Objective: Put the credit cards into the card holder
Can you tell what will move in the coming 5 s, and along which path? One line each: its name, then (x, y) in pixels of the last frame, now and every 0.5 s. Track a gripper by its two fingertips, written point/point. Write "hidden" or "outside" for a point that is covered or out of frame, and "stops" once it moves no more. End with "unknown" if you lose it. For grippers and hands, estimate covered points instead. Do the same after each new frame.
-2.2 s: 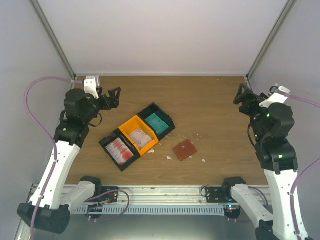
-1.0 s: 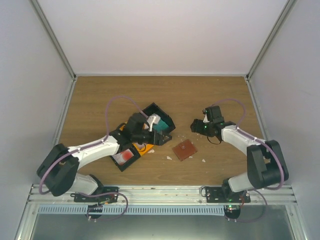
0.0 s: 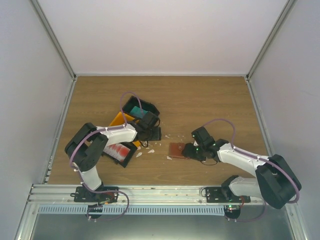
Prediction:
brown leather card holder: (179, 151) (177, 149) (174, 149) (172, 150) (170, 149) (168, 149) (167, 148) (167, 148) (168, 146) (168, 143) (167, 144)
black bin with teal cards: (141, 110) (136, 109) stops
robot's left gripper: (151, 136)/(161, 135) (154, 141)/(164, 140) (156, 149)/(166, 147) (159, 153)/(166, 150) (160, 153)/(167, 149) (163, 151)/(168, 148) (165, 151)/(166, 151) (166, 149)/(167, 149) (165, 148)/(166, 147) stops
robot's right gripper: (182, 153)/(190, 155) (178, 149)/(188, 151) (178, 148)/(187, 148) (175, 155)/(183, 155) (177, 151)/(182, 151) (173, 152)/(176, 151) (173, 151)/(179, 151) (167, 145)/(176, 145) (181, 148)/(189, 149) (174, 142)/(183, 142) (170, 143)/(182, 143)

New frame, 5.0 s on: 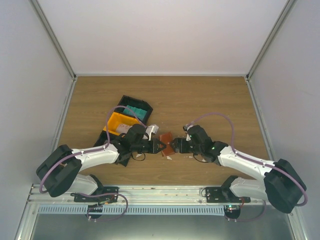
brown leather card holder: (167, 144) (167, 145) (170, 142) (173, 139) (173, 136) (175, 139) (179, 140) (177, 140) (177, 140) (179, 141) (181, 141)
robot's left gripper: (164, 146)/(165, 146) (164, 146)/(165, 146) (163, 146)/(167, 146) (160, 145)/(169, 145) (156, 139)/(166, 140) (166, 137)/(170, 137) (172, 142)/(175, 142) (177, 141)/(180, 141) (180, 139)/(183, 139) (177, 140)/(180, 140) (169, 141)/(172, 140)
robot's right gripper: (171, 143)/(182, 143) (175, 145)/(178, 145) (179, 139)/(179, 139) (182, 139)/(183, 139) (179, 138)/(180, 138) (192, 142)/(193, 142) (196, 143)/(197, 143) (191, 128)/(196, 129) (183, 126)/(184, 126) (184, 138)/(185, 138) (178, 142)/(190, 142)

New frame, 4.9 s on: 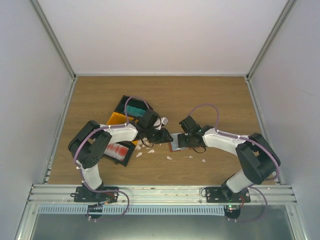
brown leather card holder: (182, 142) (181, 141) (179, 140) (178, 140) (178, 140) (178, 140) (178, 140) (174, 140) (173, 140) (179, 140) (186, 141)
robot's right gripper: (179, 142)/(190, 142) (180, 141)/(188, 141) (181, 139)/(186, 139) (179, 139)/(186, 140) (179, 139)/(184, 140) (178, 139)/(184, 140) (177, 139)/(184, 140) (172, 141)/(181, 141) (169, 145)/(180, 143) (179, 143)/(187, 144) (187, 143)/(197, 144)

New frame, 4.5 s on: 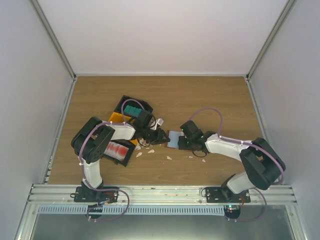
brown leather card holder: (179, 140) (186, 141) (194, 140) (200, 138) (202, 135) (200, 136) (191, 142) (188, 145) (183, 142) stops
robot's left gripper: (166, 142)/(170, 140) (164, 142)/(169, 141) (174, 134)/(178, 134) (173, 136)/(177, 136) (173, 136)/(177, 136) (171, 139)/(175, 139) (167, 142)/(171, 141) (178, 138)/(183, 137) (178, 143)/(183, 142) (181, 142)/(185, 142) (188, 142)/(192, 142)
robot's right gripper: (179, 143)/(187, 144) (187, 143)/(196, 144) (195, 143)/(203, 144) (203, 137)/(211, 138) (202, 128)/(212, 130) (195, 136)/(205, 140) (183, 142)/(192, 146) (192, 145)/(200, 147) (185, 140)/(192, 141) (186, 140)/(193, 141) (192, 134)/(202, 137)

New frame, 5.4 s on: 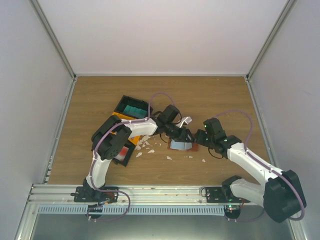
black bin with teal cards: (134, 109) (134, 109) (134, 109) (134, 109) (134, 109) (134, 109) (134, 109) (134, 109) (134, 109) (134, 109) (135, 102)
orange bin with pale cards: (126, 128) (126, 128) (126, 128) (126, 128) (126, 128) (126, 128) (126, 128) (126, 128) (126, 128) (126, 127) (129, 120)
black bin with red and white cards: (116, 149) (116, 149) (116, 149) (116, 149) (116, 149) (116, 149) (116, 149) (116, 149) (116, 149) (117, 149) (122, 142)
robot's left gripper: (190, 142)/(195, 142) (189, 143)/(193, 143) (190, 141)/(193, 141) (192, 138)/(195, 138) (187, 136)/(191, 136) (182, 131)/(187, 132) (187, 131)/(191, 131) (184, 129)/(189, 129) (148, 124)/(159, 124) (118, 147)/(131, 145) (124, 138)/(136, 138)
robot's right gripper: (195, 136)/(204, 139) (192, 140)/(198, 141) (194, 144)/(198, 145) (192, 141)/(198, 142) (196, 138)/(203, 139) (195, 131)/(200, 131) (188, 132)/(193, 132) (183, 140)/(193, 138) (178, 144)/(189, 145) (175, 144)/(185, 146) (174, 143)/(185, 145)

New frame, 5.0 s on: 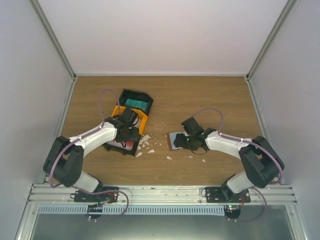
black bin with red and white cards: (122, 142) (118, 138) (117, 138) (117, 139) (120, 140) (125, 141) (131, 142) stops
robot's left gripper: (124, 138)/(137, 137) (124, 140)/(132, 138) (116, 138)/(125, 135) (119, 140)/(128, 138) (121, 139)/(130, 138) (130, 141)/(137, 140) (137, 140)/(144, 138) (142, 141)/(148, 139) (144, 144)/(151, 143) stops

